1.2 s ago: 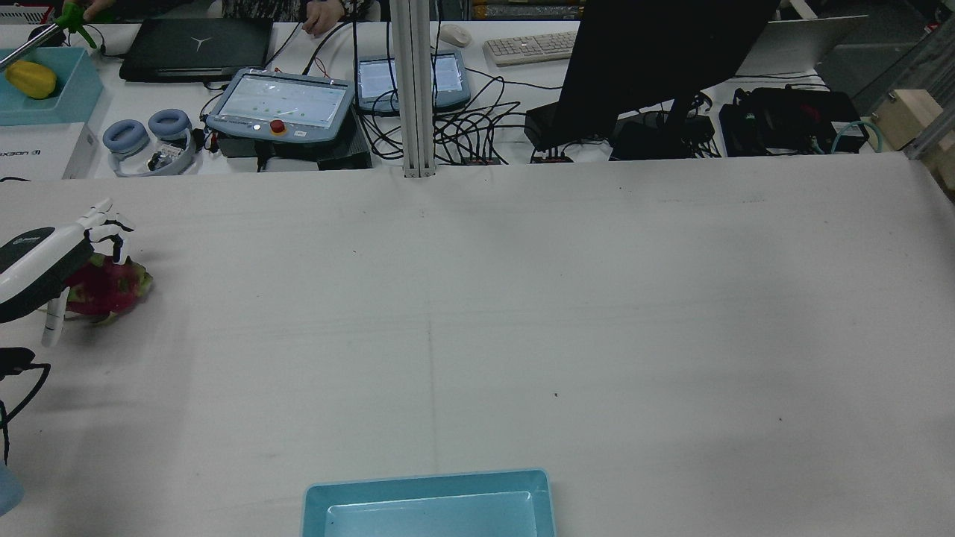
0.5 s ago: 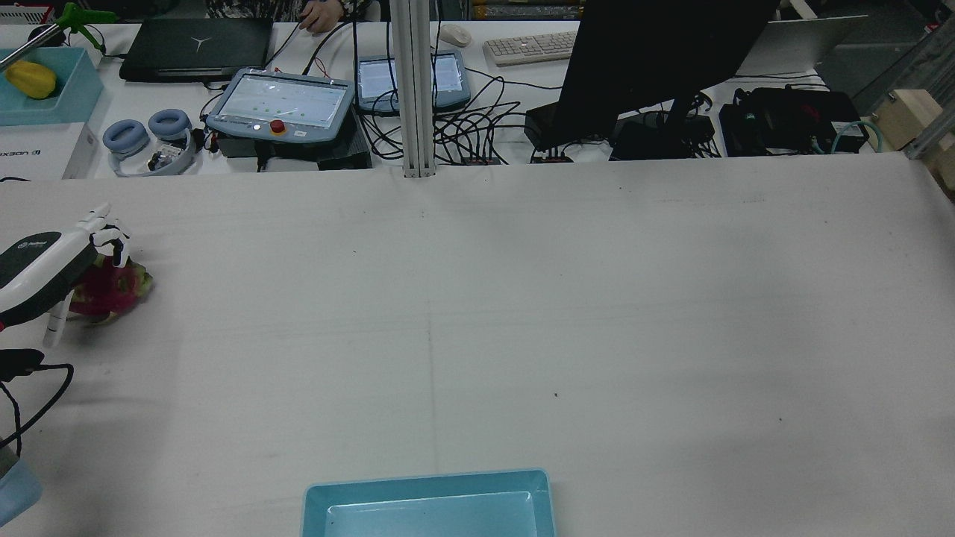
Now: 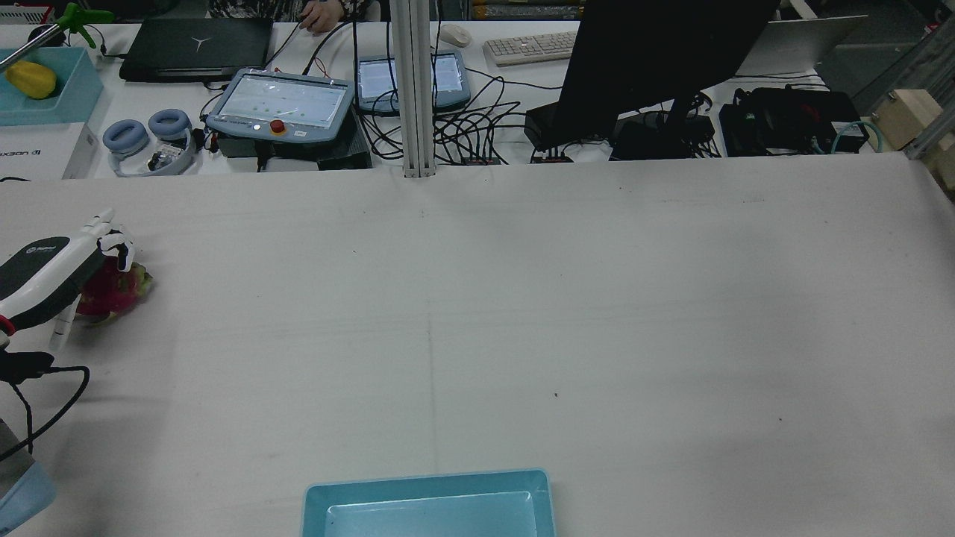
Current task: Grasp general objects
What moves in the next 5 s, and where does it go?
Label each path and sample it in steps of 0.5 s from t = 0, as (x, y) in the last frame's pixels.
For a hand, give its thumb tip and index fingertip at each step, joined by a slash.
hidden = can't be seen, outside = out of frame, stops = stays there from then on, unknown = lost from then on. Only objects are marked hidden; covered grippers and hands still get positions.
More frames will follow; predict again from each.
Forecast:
pink dragon fruit: (106, 286) (101, 288) (91, 294) (74, 303) (68, 303) (71, 294) (95, 279) (133, 266) (214, 323) (315, 414) (351, 455)
white five-fingered robot hand: (55, 351)/(125, 268) (54, 351)/(122, 269) (50, 352)/(122, 272) (43, 352)/(122, 279) (43, 350)/(98, 287) (47, 342)/(90, 274) (62, 329)/(109, 253) (85, 316)/(135, 240) (157, 370)/(209, 297) (248, 456)/(304, 390) (281, 494)/(340, 431)

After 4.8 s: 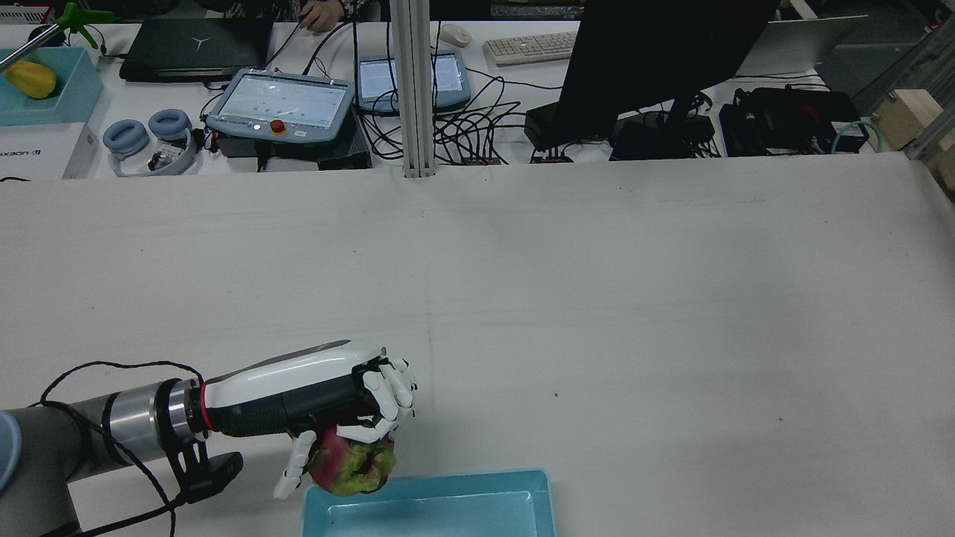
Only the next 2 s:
robot's left hand: (384, 476) outside outside outside outside

